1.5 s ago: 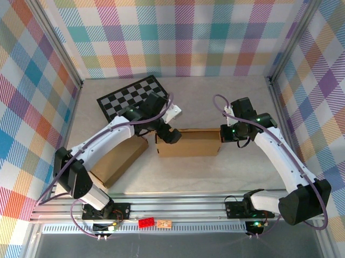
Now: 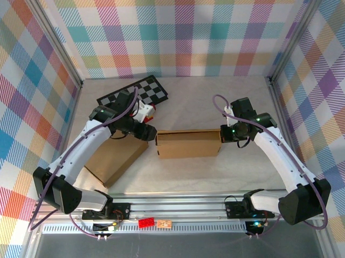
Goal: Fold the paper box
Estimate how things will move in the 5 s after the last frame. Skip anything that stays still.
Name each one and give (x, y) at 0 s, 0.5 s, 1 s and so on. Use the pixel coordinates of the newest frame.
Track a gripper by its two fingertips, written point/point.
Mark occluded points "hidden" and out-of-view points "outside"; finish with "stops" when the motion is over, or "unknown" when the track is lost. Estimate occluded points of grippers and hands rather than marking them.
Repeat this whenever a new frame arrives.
robot's left gripper: (144, 131)/(154, 135) (147, 135)/(153, 137) (152, 134)/(152, 134) (153, 134)/(153, 134) (156, 134)/(156, 134) (156, 134)/(156, 134) (159, 133)/(159, 133) (159, 134)/(159, 134) (158, 138)/(158, 138) (157, 141)/(157, 141) (157, 144)/(157, 144)

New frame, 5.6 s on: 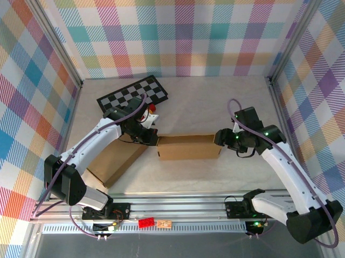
robot's left gripper: (156, 144)/(156, 144) (157, 145)/(157, 145) (157, 144)/(157, 144) (154, 138)/(163, 137) (153, 138)/(161, 133) (155, 141)/(160, 137) (156, 141)/(159, 139) (156, 142)/(160, 139) (157, 142)/(160, 140) (159, 142)/(161, 141) (162, 147)/(164, 146)
robot's right gripper: (217, 141)/(228, 144) (217, 133)/(224, 149) (217, 135)/(220, 148) (218, 135)/(220, 146) (217, 135)/(220, 146) (217, 136)/(219, 146) (219, 130)/(223, 142) (223, 138)/(226, 147) (223, 140)/(226, 147) (219, 132)/(223, 147) (213, 134)/(216, 151)

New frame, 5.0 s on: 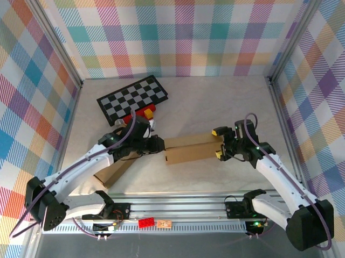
brown cardboard box: (194, 148) (195, 149) (195, 147) (193, 140) (192, 135) (192, 134) (194, 128) (195, 125) stops
robot's left gripper: (162, 147)/(164, 147) (166, 153)/(169, 153) (166, 157)/(169, 157) (165, 165)/(170, 165) (160, 159)/(170, 157) (167, 146)/(175, 141) (170, 137)/(177, 132) (167, 131)/(180, 123) (125, 115)/(142, 107) (97, 132)/(116, 126) (100, 134)/(118, 128)
robot's right gripper: (213, 134)/(216, 151) (216, 138)/(217, 151) (218, 147)/(219, 158) (216, 156)/(219, 167) (215, 150)/(219, 163) (207, 140)/(211, 153) (201, 131)/(204, 141) (203, 121)/(208, 133) (237, 125)/(254, 137) (235, 131)/(253, 135) (230, 126)/(248, 128)

